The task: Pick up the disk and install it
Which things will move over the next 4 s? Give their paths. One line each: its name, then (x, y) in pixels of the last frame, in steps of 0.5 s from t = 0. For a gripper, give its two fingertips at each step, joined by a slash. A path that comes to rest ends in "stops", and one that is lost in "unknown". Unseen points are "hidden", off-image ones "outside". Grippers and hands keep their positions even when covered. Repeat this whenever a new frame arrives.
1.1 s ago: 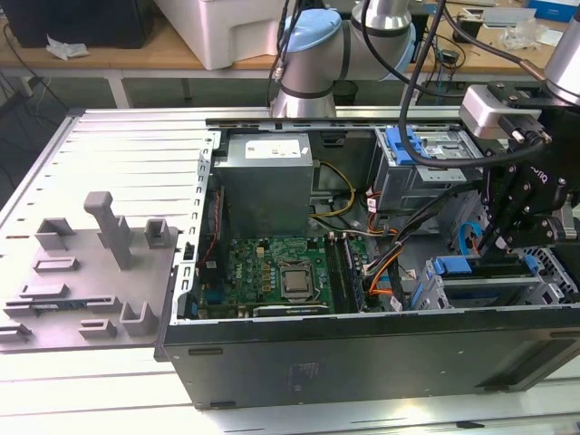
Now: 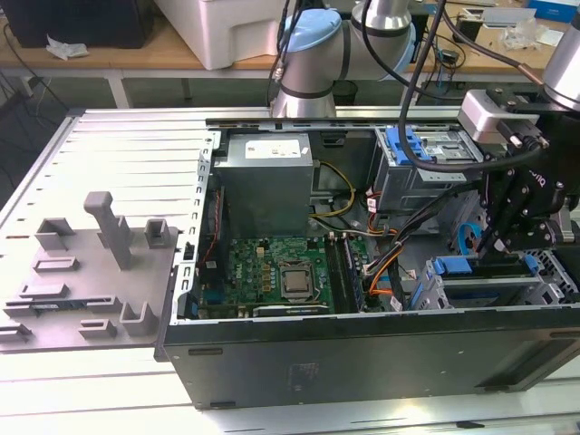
gripper: (487, 252)/(489, 256) (486, 253)/(489, 257) (486, 254)/(488, 258) (486, 254)/(488, 259) (483, 248)/(492, 263) (482, 236)/(498, 263) (479, 224)/(494, 249) (476, 216)/(491, 242) (474, 219)/(479, 227)

